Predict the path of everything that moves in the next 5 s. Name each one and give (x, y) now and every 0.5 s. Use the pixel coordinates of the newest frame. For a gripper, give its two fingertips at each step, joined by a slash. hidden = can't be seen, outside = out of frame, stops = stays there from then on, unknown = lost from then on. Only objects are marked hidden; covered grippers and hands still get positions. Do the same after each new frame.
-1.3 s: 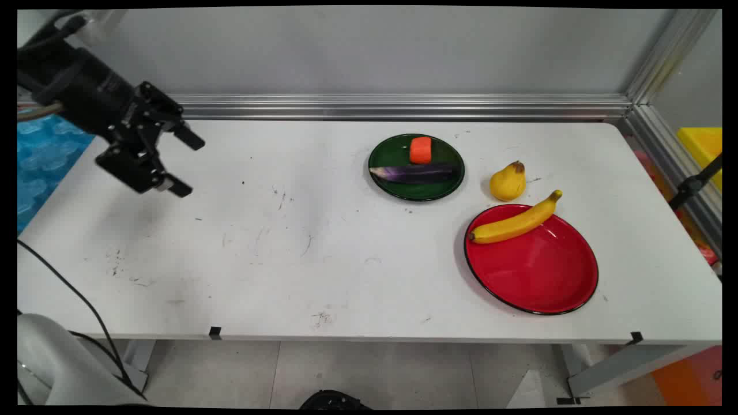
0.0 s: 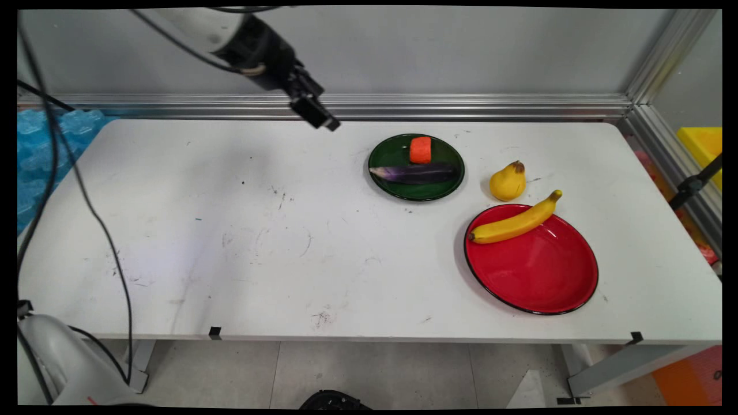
orange carrot piece: (421, 150) (421, 150) (421, 150) (421, 150) (421, 150) (421, 150) (418, 148) (415, 145) (415, 153) (418, 175) (421, 209)
black robot gripper: (334, 127)/(322, 93) (373, 128)/(358, 102) (411, 129)/(394, 111) (435, 139)/(413, 127) (440, 150)/(415, 137) (439, 158)/(413, 142) (434, 152)/(412, 138) (428, 146)/(412, 135) (425, 155)/(412, 142) (423, 181)/(415, 165) (424, 218)/(419, 199)

